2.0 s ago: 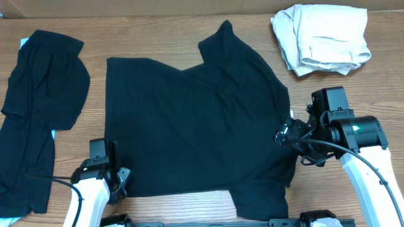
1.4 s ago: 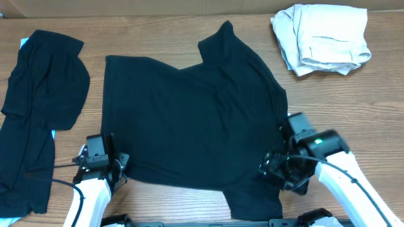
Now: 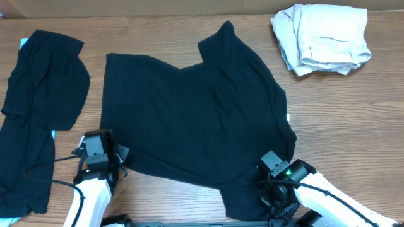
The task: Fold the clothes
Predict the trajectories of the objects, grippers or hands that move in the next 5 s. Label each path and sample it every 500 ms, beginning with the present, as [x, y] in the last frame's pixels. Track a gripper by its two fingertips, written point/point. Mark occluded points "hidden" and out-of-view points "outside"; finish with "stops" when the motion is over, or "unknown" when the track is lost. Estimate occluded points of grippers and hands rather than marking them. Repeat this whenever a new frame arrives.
black T-shirt: [202, 121] [199, 114] [198, 104] [198, 98] [197, 97] [197, 96] [196, 94] stops
robot's left gripper: [115, 153]/[115, 153] [106, 137]/[107, 137] [106, 140]/[106, 140] [98, 132]/[98, 131] [101, 114]/[101, 114] [95, 109]/[95, 109] [91, 103]/[93, 101] [88, 99]/[91, 96] [97, 101]/[106, 96] [113, 111]/[121, 107] [109, 112]/[121, 106]
robot's right gripper: [271, 211]/[271, 211] [266, 183]/[266, 184] [289, 156]/[289, 156] [278, 118]/[278, 118] [273, 115]/[273, 115] [275, 111]/[275, 111] [279, 108]/[279, 108] [274, 100]/[281, 103] [263, 93]/[287, 103] [260, 96]/[284, 106] [260, 96]/[284, 106]

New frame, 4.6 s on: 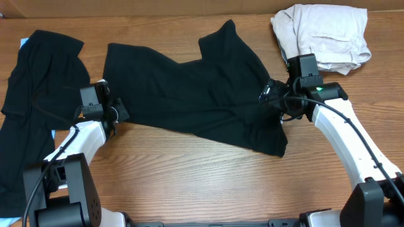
black T-shirt: [198, 92] [198, 92] [198, 92] [198, 92] [198, 92] [192, 90] stops
robot's left gripper: [112, 111]/[121, 107] [109, 112]/[121, 107] [110, 113]/[120, 109] [112, 103]/[112, 103] [106, 84]/[106, 84] [96, 74]/[96, 74] [89, 77]/[89, 77] [90, 84]/[90, 84] [91, 87]/[91, 87] stops
robot's right gripper: [260, 96]/[284, 106] [260, 96]/[284, 106] [260, 96]/[284, 106] [260, 96]/[284, 106] [260, 96]/[284, 106] [260, 96]/[284, 106] [260, 95]/[284, 104] [252, 107]/[274, 113] [255, 104]/[267, 106] [257, 105]/[268, 108] [265, 109]/[265, 109]

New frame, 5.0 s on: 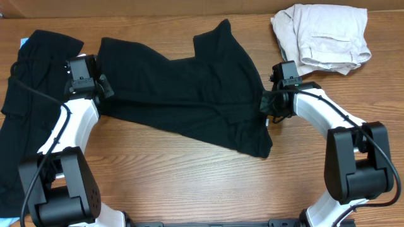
robot's left gripper: [91, 88]/[91, 88] [84, 87]/[84, 87] [83, 117]/[84, 117] [80, 137]/[80, 137] [70, 139]/[70, 139] [68, 118]/[68, 118] [82, 102]/[82, 102] [82, 99]/[95, 86] [70, 111]/[98, 94] [74, 128]/[103, 110] [101, 126]/[103, 125]
robot's right gripper: [265, 109]/[265, 109] [269, 96]/[269, 96] [282, 106]/[282, 106] [292, 131]/[292, 131] [278, 105]/[278, 105] [269, 95]/[269, 95] [267, 95]/[267, 95] [257, 90]/[274, 93] [261, 91]/[286, 96] [240, 120]/[263, 121] [244, 129]/[245, 129]

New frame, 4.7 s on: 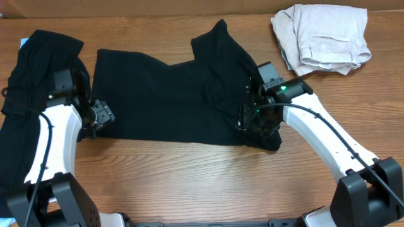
black T-shirt: [187, 97] [187, 97] [189, 96] [189, 98] [189, 106] [189, 110] stops
robot's left gripper: [88, 131]/[106, 119] [104, 125]/[104, 125] [105, 123]/[105, 123] [104, 125]/[108, 123] [105, 144]/[108, 143] [106, 166]/[122, 158] [85, 111]/[113, 97] [73, 64]/[98, 53] [88, 75]/[107, 68] [95, 78]/[105, 74] [101, 81]/[101, 80]
robot's right gripper: [238, 126]/[256, 127] [247, 132]/[248, 132] [267, 125]/[267, 125] [268, 131]/[268, 131] [273, 151]/[273, 151] [272, 139]/[285, 145] [271, 83]/[297, 89] [255, 64]/[279, 65] [250, 65]/[273, 65] [245, 62]/[267, 62] [236, 45]/[252, 43]

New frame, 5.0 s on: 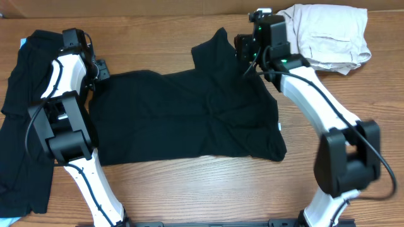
robot's right gripper: [236, 45]/[252, 43] [246, 64]/[260, 63] [253, 74]/[256, 74] [261, 96]/[263, 96] [254, 56]/[273, 56] [244, 49]/[262, 45] [234, 50]/[250, 45] [234, 48]/[248, 43] [236, 50]/[245, 47] [244, 51]/[245, 51] [241, 41]/[251, 40]

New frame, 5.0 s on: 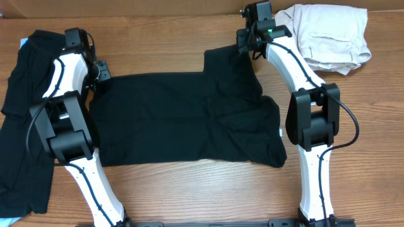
black T-shirt: [189, 114] [189, 114] [189, 114] [188, 114] [187, 115] [187, 119] [187, 126] [189, 130] stops
robot's left gripper: [99, 82]/[100, 82] [99, 82]/[100, 82] [99, 82]/[100, 82] [96, 76]/[96, 76] [95, 85]/[95, 85] [96, 91]/[96, 91] [92, 97]/[92, 97] [93, 111]/[93, 111] [93, 134]/[105, 132] [79, 116]/[103, 110] [52, 94]/[84, 82]
robot's right gripper: [241, 41]/[251, 40] [238, 49]/[249, 47] [243, 48]/[244, 48] [249, 43]/[249, 43] [253, 58]/[253, 58] [264, 57]/[264, 57] [271, 92]/[271, 92] [270, 125]/[270, 125] [270, 135]/[279, 137] [268, 125]/[290, 130] [274, 107]/[304, 111]

